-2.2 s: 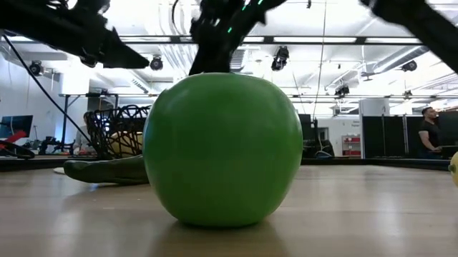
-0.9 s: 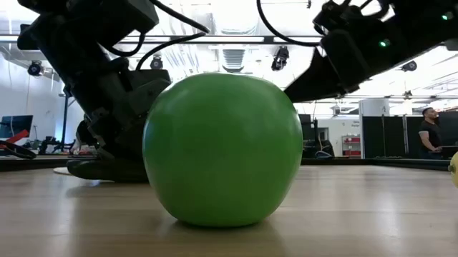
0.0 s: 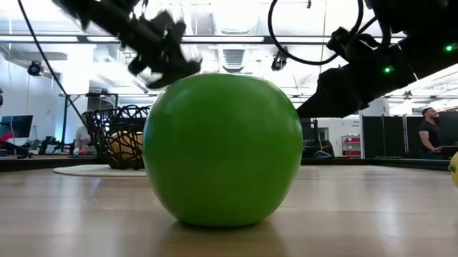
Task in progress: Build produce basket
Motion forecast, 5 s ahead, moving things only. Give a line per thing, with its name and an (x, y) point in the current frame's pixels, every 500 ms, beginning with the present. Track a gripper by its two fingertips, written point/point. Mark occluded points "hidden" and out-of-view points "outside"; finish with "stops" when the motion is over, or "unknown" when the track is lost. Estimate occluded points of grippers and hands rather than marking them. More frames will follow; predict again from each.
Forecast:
robot's left gripper: (184, 70)/(188, 68) (176, 112)/(186, 109) (176, 90)/(185, 87) (173, 66)/(174, 60) (175, 94)/(172, 90) (172, 89)/(170, 83) (131, 72)/(136, 71) (126, 69)/(131, 65) (124, 55)/(128, 50) (127, 60)/(132, 55) (123, 54)/(124, 48)
robot's right gripper: (280, 117)/(297, 112) (278, 118)/(296, 114) (278, 119)/(296, 114) (276, 114)/(277, 123) (253, 116)/(240, 121) (216, 177)/(199, 169) (196, 97)/(197, 99) (162, 91)/(170, 95) (149, 120)/(160, 123) (149, 114)/(162, 119) (175, 74)/(182, 75)

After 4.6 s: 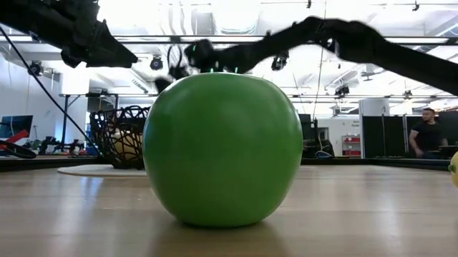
green apple: (223, 150) (223, 150) (223, 150) (257, 141) (323, 130) (421, 130) (439, 137) (450, 141) (434, 131) (448, 122) (457, 130)
robot's left gripper: (127, 60)/(132, 56) (121, 53)/(121, 48) (147, 54)/(139, 43) (195, 87)/(178, 91) (171, 112)/(77, 112) (237, 104)/(108, 116) (266, 95)/(204, 88) (276, 83)/(237, 65) (274, 84)/(254, 70) (226, 73)/(126, 26) (235, 103)/(87, 38)
robot's right gripper: (149, 103)/(162, 107) (186, 73)/(192, 74) (230, 59)/(235, 66) (287, 1)/(289, 24) outside outside outside (421, 66)/(418, 71) outside (355, 61)/(355, 61) outside

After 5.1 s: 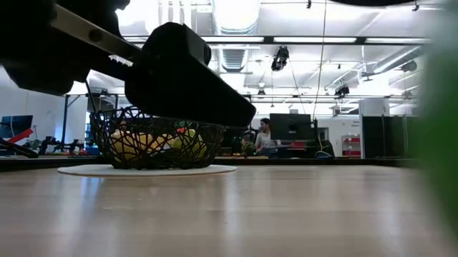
green apple: (457, 132) (371, 132) (283, 133) (292, 141) (267, 142) (222, 102) (178, 62) (150, 68) (139, 103) (139, 125) (145, 132)
robot's left gripper: (233, 105)/(84, 38) (240, 89)/(191, 67) (250, 125)/(233, 134) (260, 138)/(256, 148) (240, 140)/(231, 145) (243, 137)/(232, 143) (211, 114)/(194, 119) (150, 46)/(146, 42) (141, 101)/(122, 106) (142, 111)/(115, 120) (150, 84)/(131, 94)
robot's right gripper: outside (277, 180)/(277, 180) (250, 175)/(250, 175) (280, 206)/(280, 206) (356, 160)/(356, 160) (272, 161)/(272, 161) (278, 129)/(278, 129) (319, 79)/(319, 79) (306, 86)/(306, 86) (308, 109)/(308, 109) (316, 109)/(316, 109)

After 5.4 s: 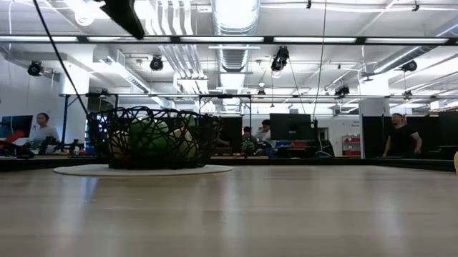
yellow lemon: (457, 166) (436, 165) (413, 165) (386, 164) (328, 163) (293, 163) (252, 162) (195, 162) (210, 163) (225, 163) (183, 120)
robot's left gripper: (139, 36)/(138, 41) outside (116, 21)/outside (106, 4)/outside outside outside outside (79, 28)/outside (76, 32)/outside (73, 34)/outside (73, 35)/outside
robot's right gripper: outside outside (417, 164)/(428, 161) (369, 168)/(373, 161) (335, 123)/(336, 122) (313, 164)/(314, 155) (262, 173)/(260, 155) (206, 177)/(208, 159) (152, 142)/(175, 133) (182, 179)/(188, 156) (168, 156)/(176, 148)

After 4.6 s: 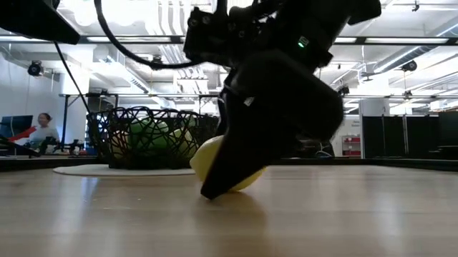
yellow lemon: (228, 163) (172, 109) (195, 109) (196, 144) stops
robot's left gripper: (73, 34)/outside (73, 35)/outside (72, 36)/outside (72, 34)/outside (71, 62)/outside (99, 35)/(55, 18) (117, 28)/(86, 13) (119, 29)/(90, 15) (121, 25)/(90, 11) outside outside
robot's right gripper: (187, 185)/(193, 163) (150, 122)/(162, 117) (180, 102)/(193, 104) (182, 110)/(197, 113) (205, 56)/(213, 56) outside outside outside outside (307, 114)/(295, 94) (254, 3)/(251, 41)

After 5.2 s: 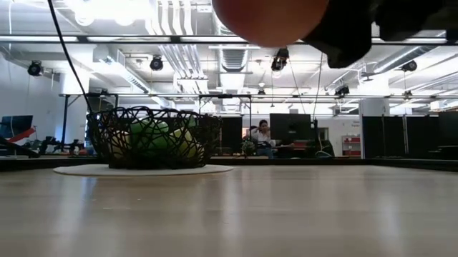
reddish peach: (270, 0) (260, 0) (252, 0) (252, 0) (250, 0) (234, 8) (197, 45) (160, 83) (136, 114) (152, 126) (155, 128)
robot's left gripper: outside outside outside outside outside outside (145, 44)/(146, 47) (116, 104)/(125, 103) (124, 114)/(133, 111) (123, 97)/(135, 99) (137, 68)/(143, 52)
robot's right gripper: outside/(248, 30) outside/(233, 6) outside outside outside (250, 31)/(250, 67) (313, 93)/(306, 118) (310, 109)/(305, 131) (311, 107)/(305, 130) (313, 107)/(306, 130) (428, 41)/(371, 96)

